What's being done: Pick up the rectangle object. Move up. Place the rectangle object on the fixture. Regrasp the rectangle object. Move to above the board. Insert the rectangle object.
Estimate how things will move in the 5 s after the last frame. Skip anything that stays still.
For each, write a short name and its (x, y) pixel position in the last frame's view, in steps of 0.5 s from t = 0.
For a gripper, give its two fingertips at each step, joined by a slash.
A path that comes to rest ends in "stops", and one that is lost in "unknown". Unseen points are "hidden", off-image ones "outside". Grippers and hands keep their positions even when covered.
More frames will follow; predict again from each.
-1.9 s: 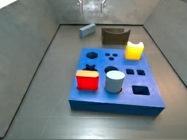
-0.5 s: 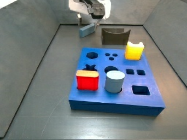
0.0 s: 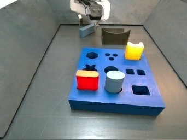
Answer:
gray-blue rectangular block: (87, 30) (87, 30) (87, 30) (87, 30) (88, 30) (88, 26) (88, 19) (88, 9) (89, 7) (92, 17) (95, 26)
gripper: (95, 31)/(82, 26) (94, 31)/(82, 27) (91, 34)/(84, 32) (91, 33)/(85, 31) (91, 33)/(85, 31) (91, 30)/(86, 28) (92, 23)/(86, 21) (92, 14)/(86, 12) (92, 2)/(85, 1) (96, 13)/(89, 12) (100, 29)/(92, 28)

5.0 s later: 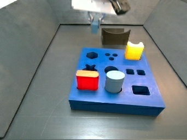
gray-blue rectangular block: (95, 26) (105, 14) (114, 3) (116, 1) (116, 1) (116, 9) (115, 21) (115, 28) (115, 29) stops
gripper: (100, 29)/(92, 28) (106, 23)/(98, 23) (119, 4)/(110, 4) (121, 2)/(112, 2) (121, 2)/(113, 2) (120, 13)/(112, 13) (119, 26)/(112, 26) (120, 30)/(112, 30) (126, 24)/(109, 24) (128, 12)/(110, 12) (132, 2)/(112, 1)

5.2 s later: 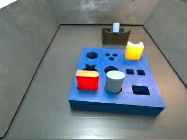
gripper: outside (135, 2)/outside (134, 2)/outside (133, 2)/outside (132, 2)/outside (132, 1)/outside outside outside outside outside (128, 4)/(108, 3)

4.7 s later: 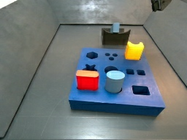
gray-blue rectangular block: (115, 29) (115, 29) (115, 29) hidden hidden (111, 25) (109, 8) (106, 5) (103, 2) (100, 4) (96, 9)
gripper: outside (126, 11)/(107, 10) (124, 22)/(107, 23) (123, 31)/(107, 31) (119, 33)/(110, 33) (115, 26)/(108, 26) (113, 12)/(105, 12) outside outside outside (101, 15)/(88, 14)

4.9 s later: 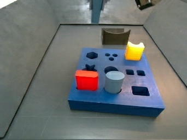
gray-blue rectangular block: (97, 8) (94, 14) (91, 20) (92, 27) (99, 34) (107, 35) (117, 23) (121, 29) (125, 42) (129, 56) (136, 64)
gripper: (103, 11)/(90, 11) (99, 22)/(84, 21) (98, 23)/(83, 22) (98, 24)/(83, 22) (107, 38)/(93, 37) (111, 46)/(98, 43) (125, 26)/(111, 23) (126, 30)/(112, 26) (132, 53)/(118, 48) (134, 60)/(121, 53) (143, 68)/(130, 62)

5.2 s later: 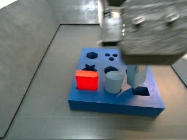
gray-blue rectangular block: (138, 66) (142, 69) (146, 62) (150, 54) (152, 50) (151, 60) (149, 69) (147, 75) (149, 77) (151, 77) (148, 76)
gripper: (142, 70)/(129, 63) (144, 73)/(133, 65) (152, 59)/(143, 50) (149, 54)/(142, 44) (151, 62)/(145, 51) (150, 72)/(144, 60) (147, 80)/(141, 68) (146, 84)/(140, 73) (146, 83)/(140, 72) (150, 82)/(144, 71) (145, 83)/(140, 71)

